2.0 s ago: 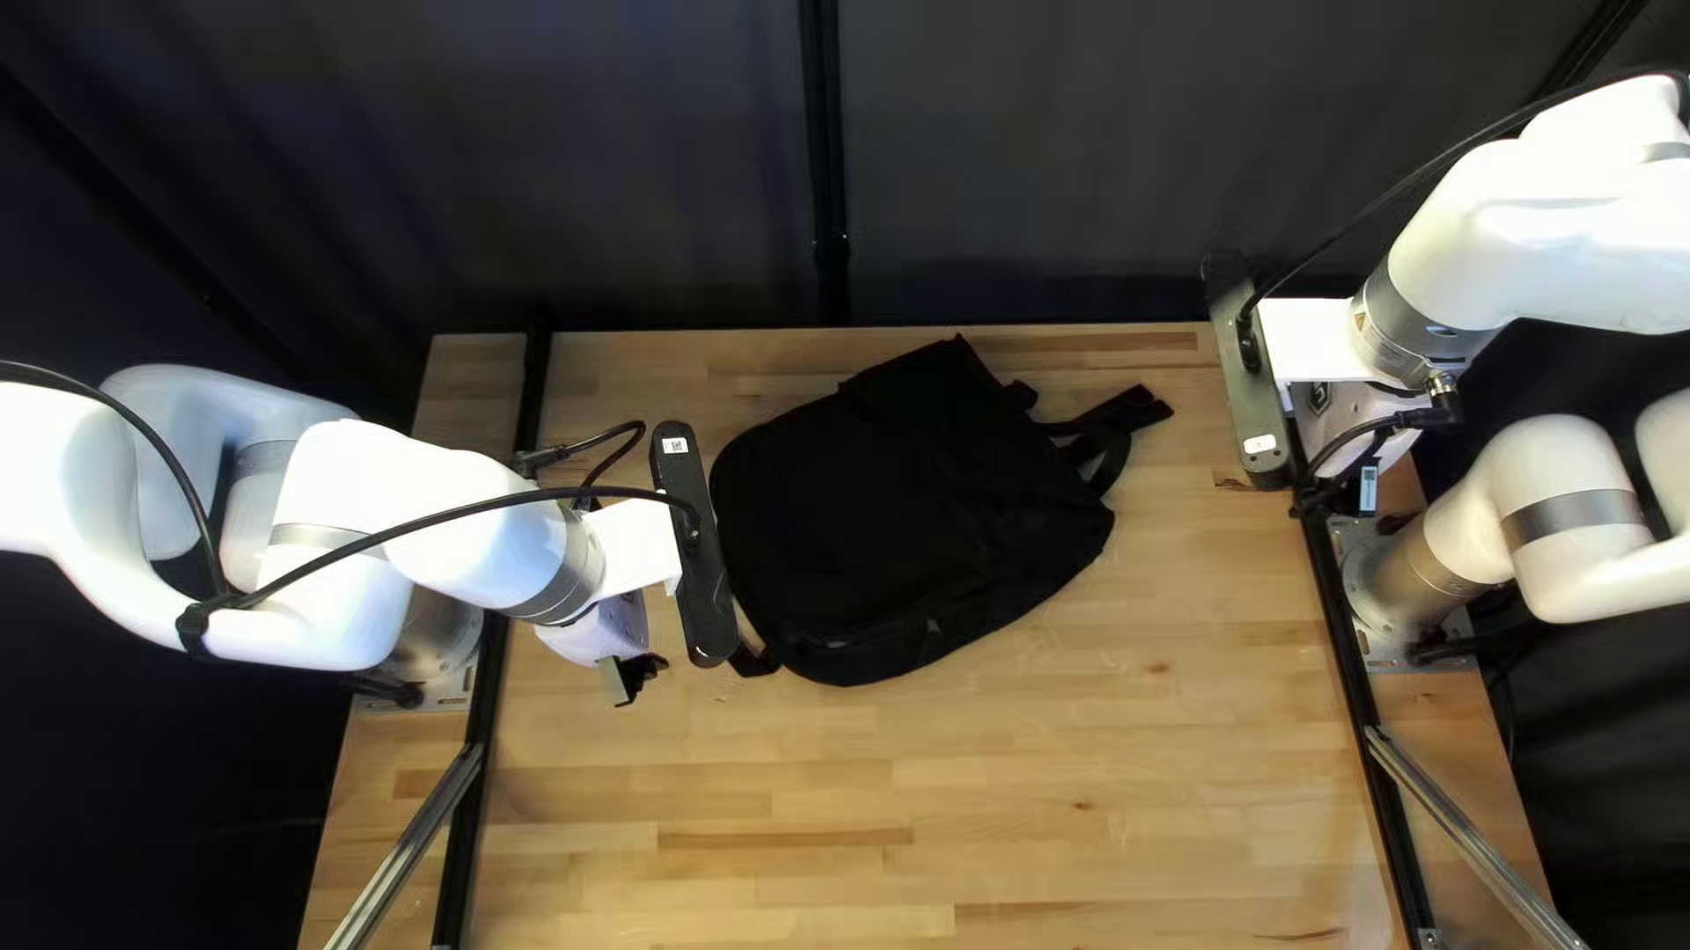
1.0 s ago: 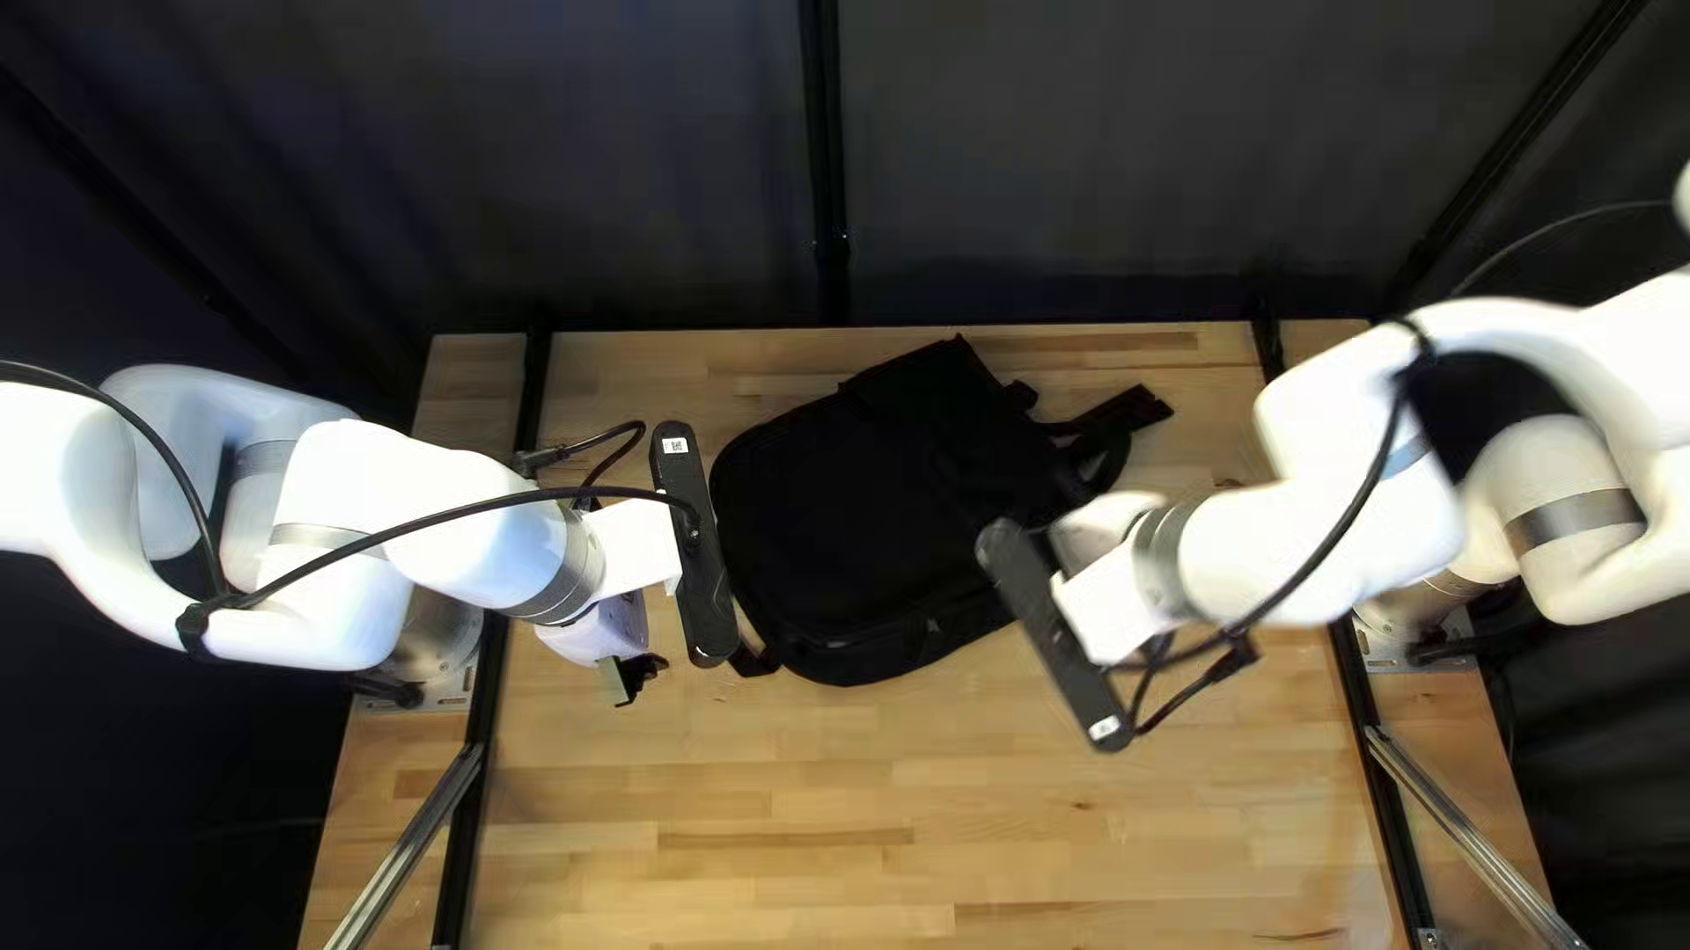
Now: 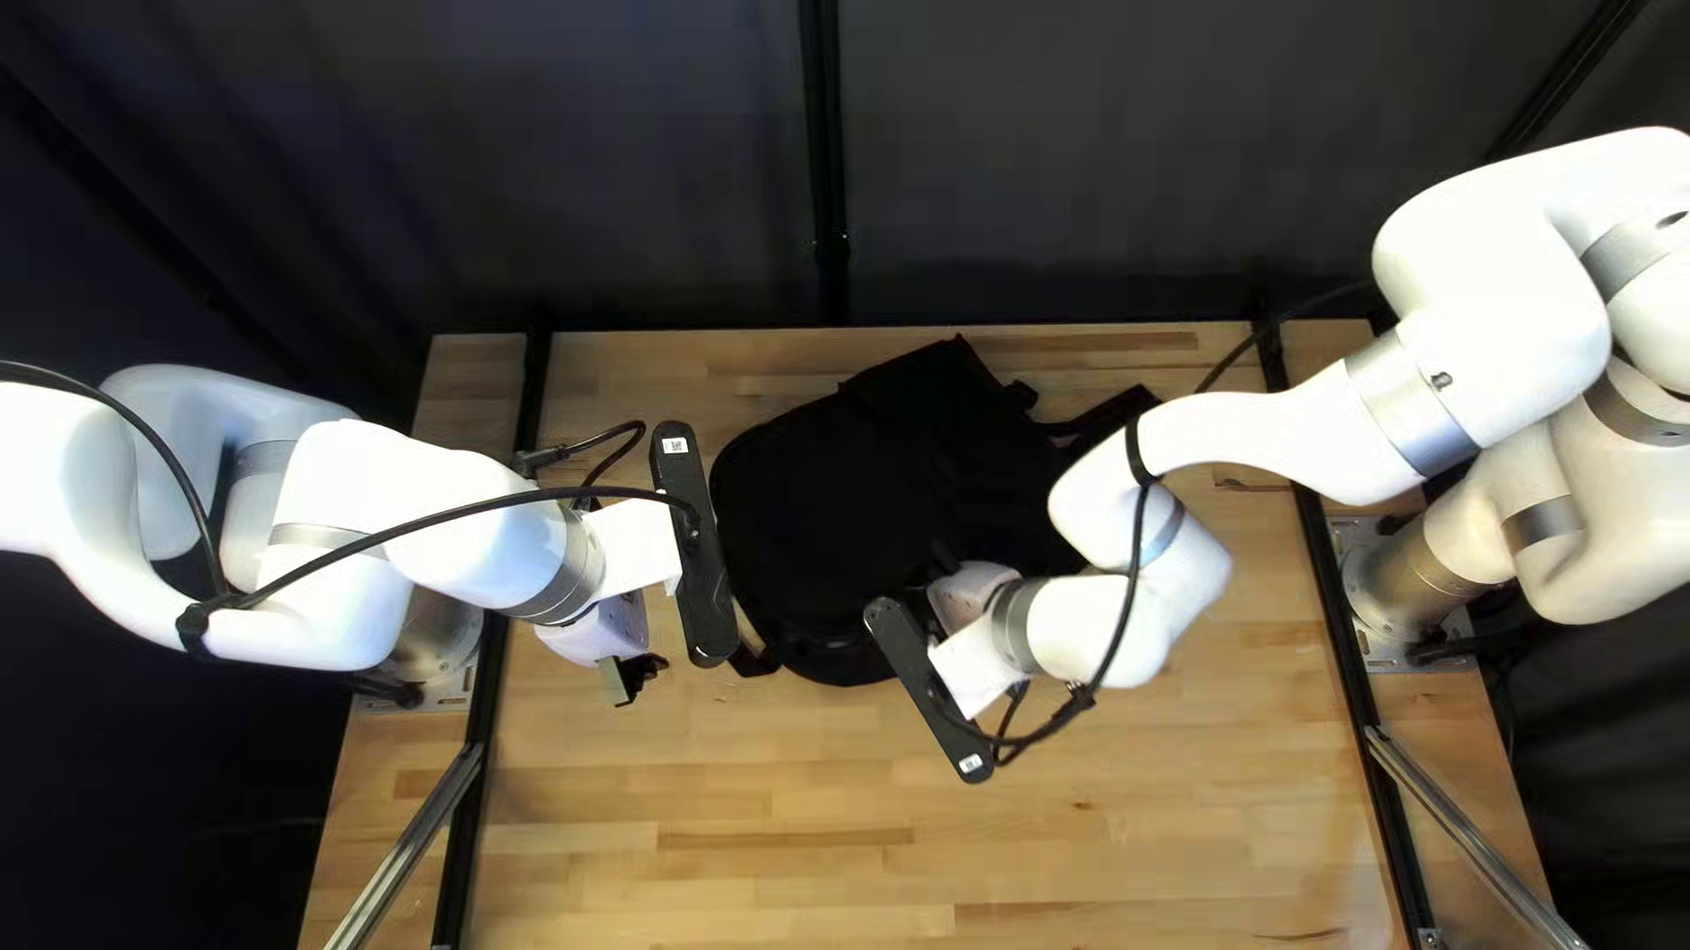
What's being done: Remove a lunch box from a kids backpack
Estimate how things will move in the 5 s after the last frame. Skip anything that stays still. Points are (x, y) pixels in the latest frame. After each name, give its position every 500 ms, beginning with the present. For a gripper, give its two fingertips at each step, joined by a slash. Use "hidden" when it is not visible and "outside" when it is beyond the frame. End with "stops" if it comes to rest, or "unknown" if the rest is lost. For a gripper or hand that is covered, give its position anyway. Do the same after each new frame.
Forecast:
black backpack: (911, 512) (909, 510) (900, 502) (895, 498) (900, 501) (900, 501) (900, 501) (896, 503) (887, 498) stops
robot's left gripper: (629, 568)/(647, 667) (629, 568)/(647, 667) (629, 571)/(650, 671) (617, 578)/(662, 668) (635, 573)/(695, 650) (635, 573)/(695, 650) (635, 573)/(695, 650) (635, 573)/(695, 650) (635, 573)/(695, 650) (635, 573)/(695, 650) (682, 597)/(740, 668)
robot's right gripper: (959, 653)/(913, 580) (908, 601)/(908, 601) (906, 562)/(906, 562) (879, 512)/(879, 512) (928, 528)/(883, 454) (985, 601)/(934, 523) (943, 627)/(896, 562) (916, 588)/(916, 588) (883, 539)/(883, 539) (878, 506)/(878, 506) (882, 502)/(882, 502)

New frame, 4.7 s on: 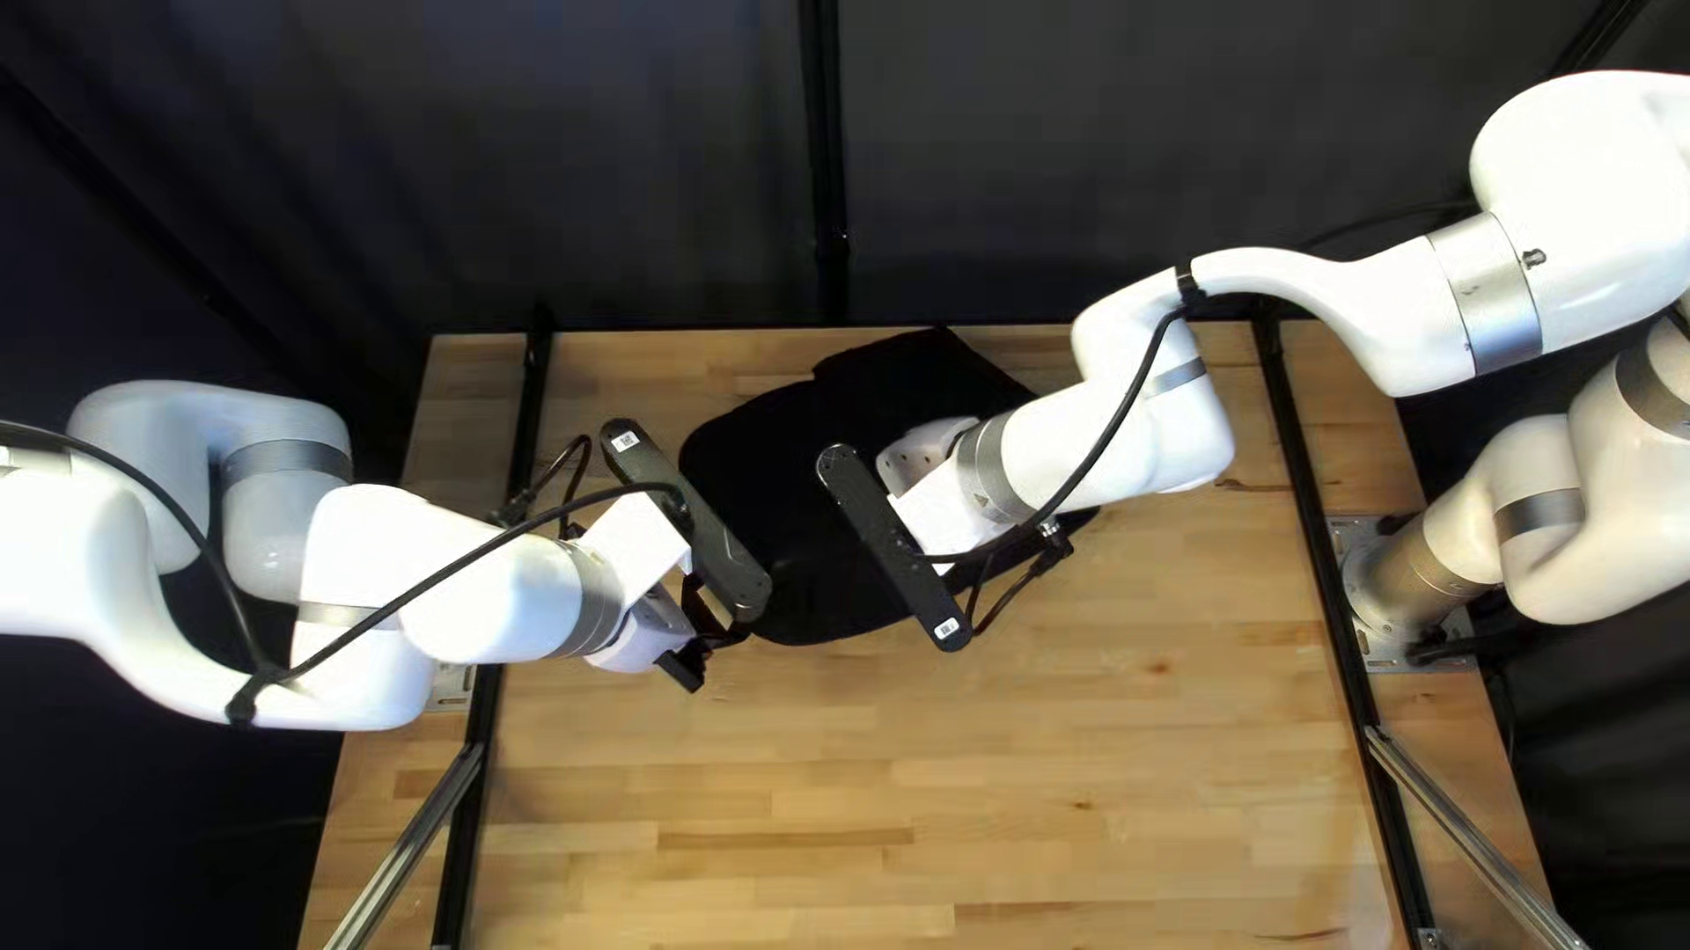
black backpack: (885, 488) (885, 488) (885, 489) (889, 493) (895, 499) (913, 513) (921, 520) (922, 520) (922, 520) (922, 520) (934, 538)
robot's left gripper: (637, 573)/(698, 649) (687, 607)/(746, 674) (696, 592)/(759, 648) (739, 610)/(739, 610) (745, 603)/(745, 603) (740, 596)/(740, 596) (755, 596)/(755, 596) (752, 595)/(752, 595) (747, 598)/(747, 598) (749, 596)/(749, 596) (739, 584)/(739, 584)
robot's right gripper: (880, 503)/(880, 503) (881, 504)/(881, 504) (883, 507)/(883, 507) (891, 514)/(891, 514) (894, 522)/(894, 522) (933, 555)/(933, 555) (997, 638)/(940, 565) (968, 645)/(909, 575) (918, 644)/(861, 575) (890, 614)/(890, 614) (919, 632)/(919, 632)

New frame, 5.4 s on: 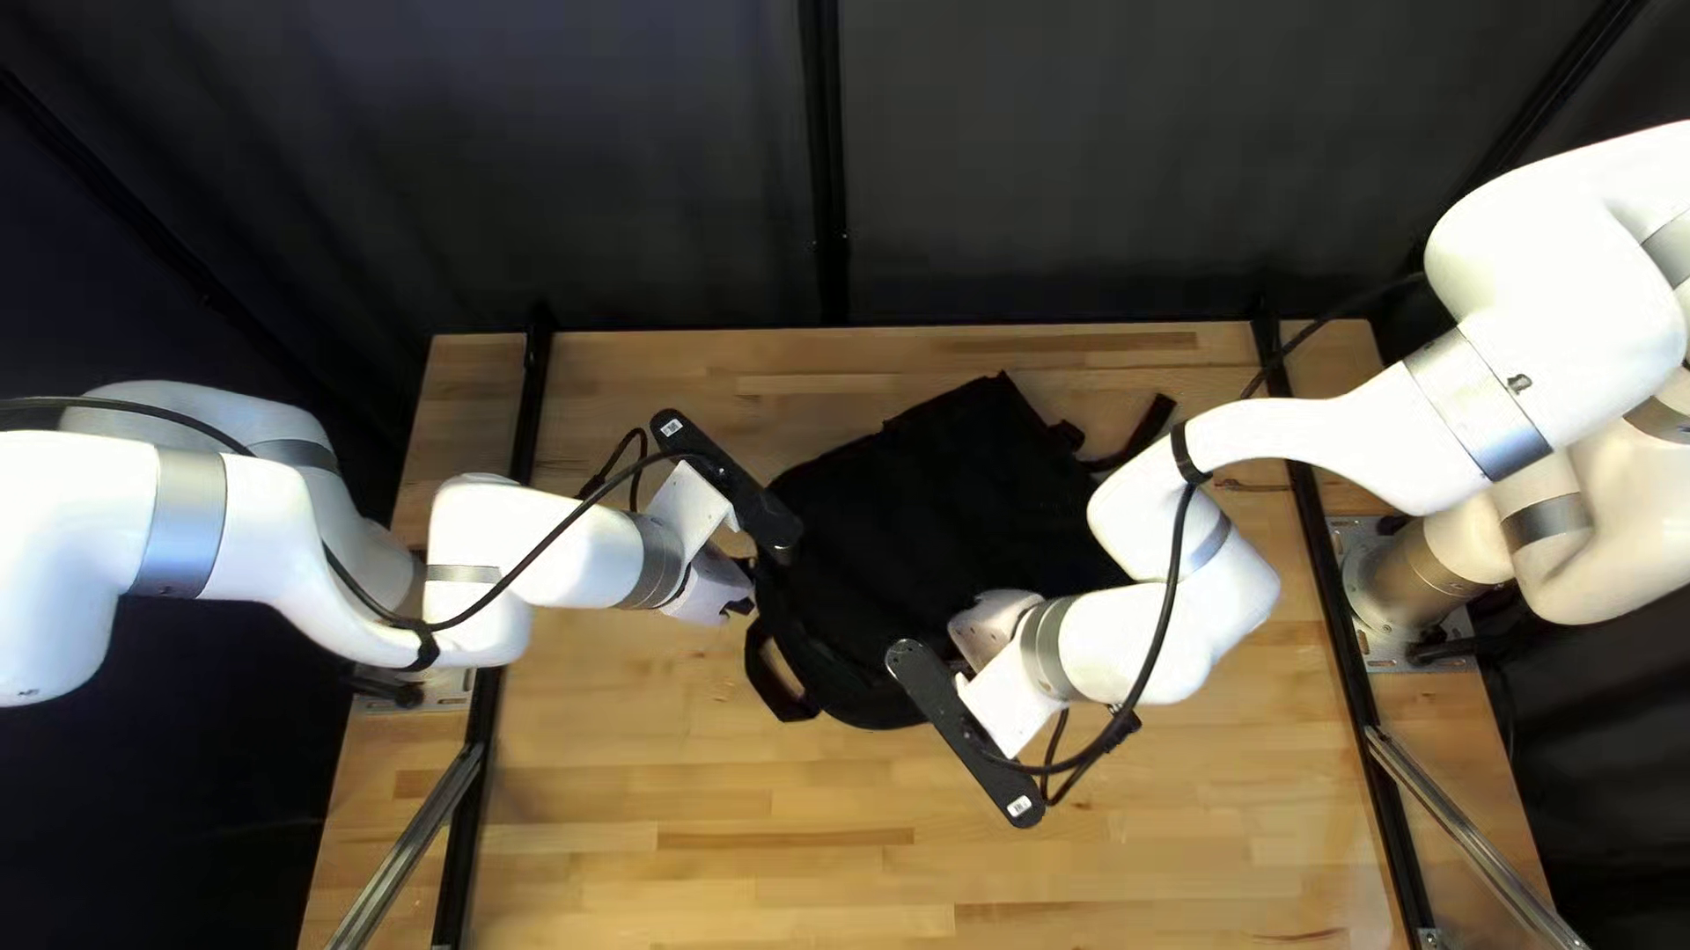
black backpack: (945, 554) (973, 582) (990, 596) (999, 599) (1001, 599) (1001, 599) (1001, 599) (1003, 601) (1015, 610) (1030, 619) (1047, 627)
robot's left gripper: (739, 580)/(739, 580) (755, 580)/(755, 580) (776, 572)/(776, 572) (779, 570)/(779, 570) (788, 578)/(788, 578) (809, 579)/(809, 579) (807, 578)/(807, 578) (806, 582)/(806, 582) (807, 581)/(807, 581) (836, 579)/(836, 579) (843, 569)/(843, 569)
robot's right gripper: (956, 654)/(956, 654) (989, 686)/(989, 686) (995, 709)/(995, 709) (1056, 747)/(991, 674) (1038, 748)/(988, 665) (1037, 750)/(987, 668) (951, 815)/(916, 741) (938, 795)/(913, 725) (918, 738)/(918, 738) (950, 760)/(950, 760) (977, 765)/(977, 765)

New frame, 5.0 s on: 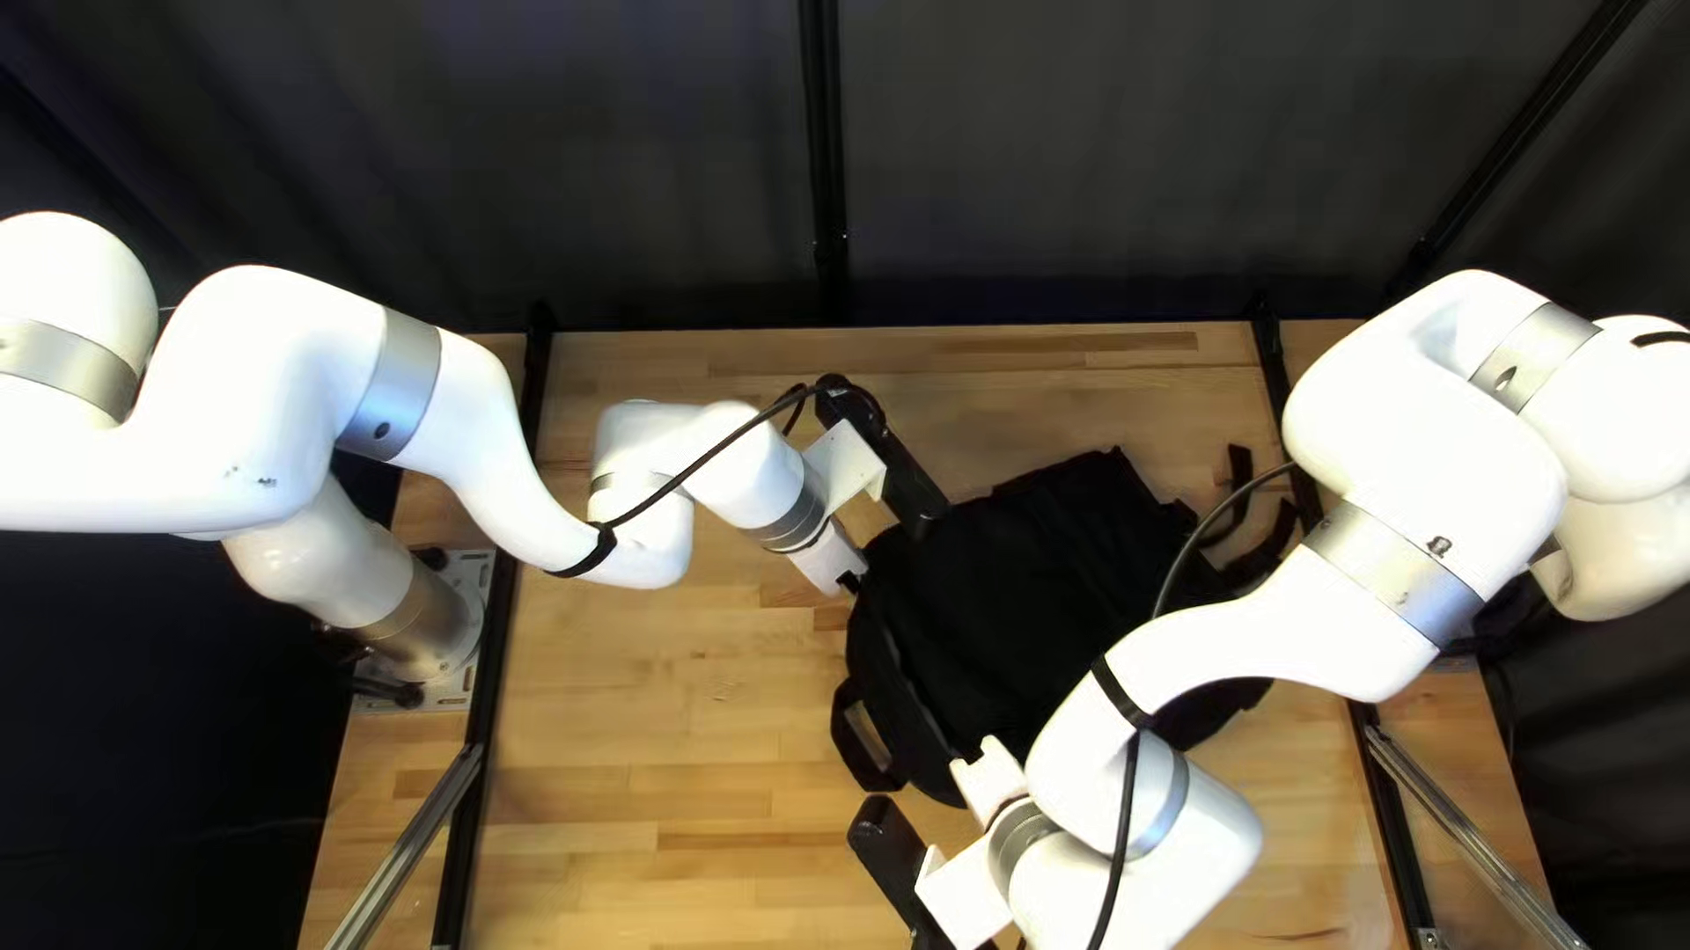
black backpack: (1048, 628) (1059, 636) (1067, 644) (1077, 639) (1087, 633) (1099, 621) (1106, 610) (1106, 607) (1105, 605) (1099, 600) (1092, 594)
robot's left gripper: (843, 568)/(843, 568) (853, 556)/(853, 556) (854, 514)/(884, 556) (834, 532)/(876, 599) (822, 578)/(860, 649) (839, 577)/(880, 645) (827, 567)/(866, 636) (738, 554)/(777, 630) (705, 552)/(744, 630) (716, 566)/(756, 643) (756, 586)/(798, 661)
robot's right gripper: (978, 767)/(978, 767) (993, 773)/(993, 773) (975, 782)/(975, 782) (971, 772)/(971, 772) (1002, 757)/(1002, 757) (1033, 753)/(1033, 753) (1122, 757)/(1025, 721) (1082, 756)/(1016, 686) (1057, 723)/(1012, 647) (1043, 650)/(1043, 650) (1043, 626)/(1043, 626)

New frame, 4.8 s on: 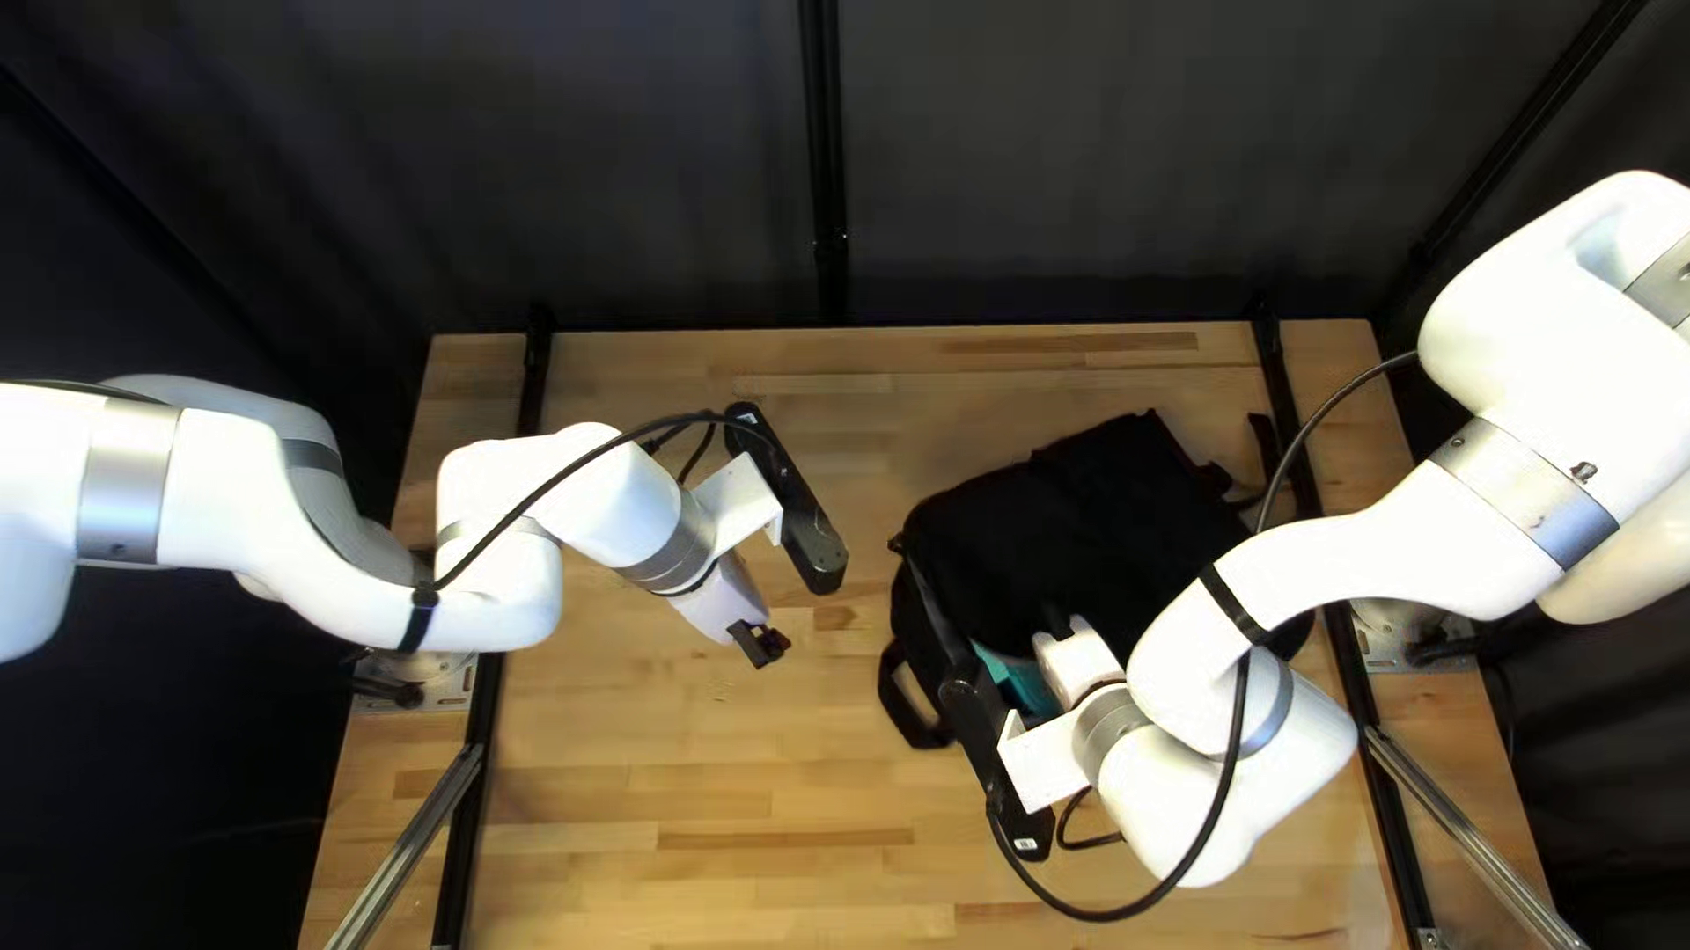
black backpack: (1096, 596) (1087, 591) (1078, 585) (1066, 583) (1053, 582) (1045, 576) (1039, 568) (1027, 556) (1016, 544) stops
teal lunch box: (1038, 633) (1028, 621) (1018, 609) (1006, 604) (997, 606) (989, 604) (982, 599) (975, 589) (972, 579) stops
robot's left gripper: (733, 575)/(774, 651) (794, 595)/(837, 667) (825, 573)/(868, 639) (823, 545)/(875, 603) (826, 540)/(881, 594) (800, 565)/(855, 618) stops
robot's right gripper: (1044, 637)/(1044, 637) (1042, 612)/(1042, 612) (1042, 597)/(1042, 597) (1031, 599)/(1031, 599) (1028, 592)/(1028, 592) (1046, 547)/(1046, 547) (1057, 530)/(1057, 530) (1057, 499)/(1057, 499) (1054, 473)/(1054, 473) (1063, 445)/(1063, 445) (1078, 429)/(1078, 429)

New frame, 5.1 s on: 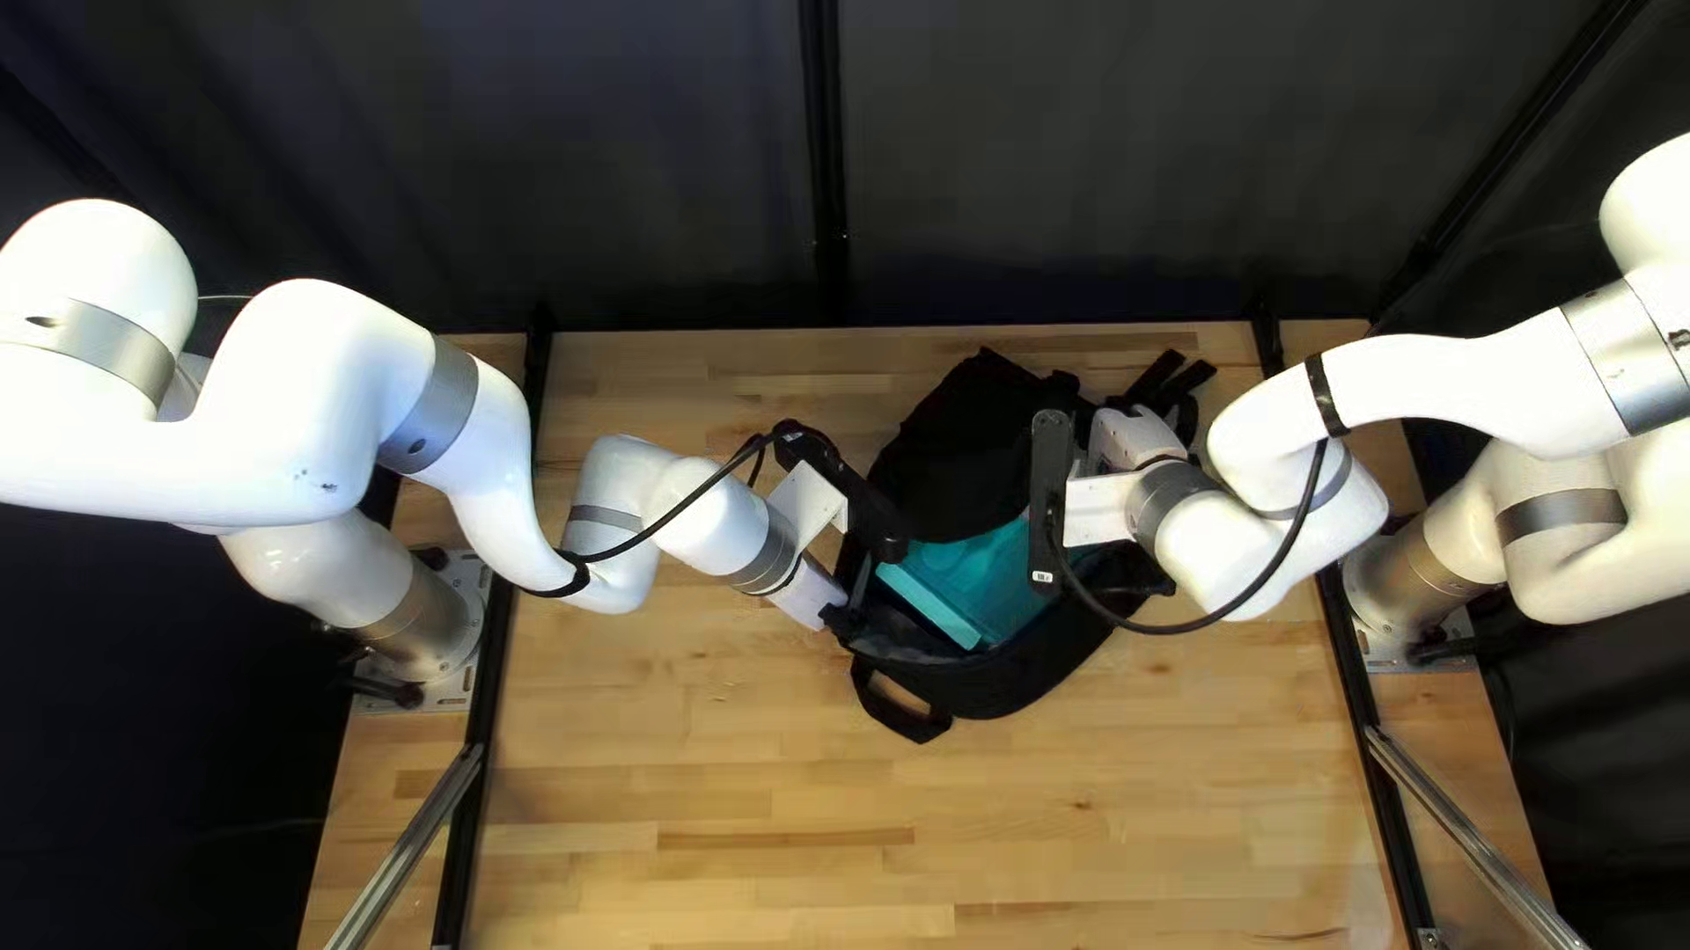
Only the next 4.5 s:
robot's left gripper: (795, 575)/(849, 628) (794, 576)/(848, 630) (799, 577)/(853, 633) (807, 591)/(859, 653) (825, 612)/(875, 684) (849, 654)/(889, 731) (867, 613)/(904, 687) (868, 621)/(905, 692) (865, 652)/(901, 725) (845, 645)/(882, 716)
robot's right gripper: (1079, 426)/(1079, 426) (1086, 404)/(1086, 404) (1088, 459)/(1090, 375) (1107, 543)/(1096, 457) (1127, 493)/(1113, 403) (1148, 508)/(1136, 419) (1161, 514)/(1151, 425) (1163, 514)/(1153, 425) (1163, 519)/(1153, 430) (1160, 567)/(1145, 483)

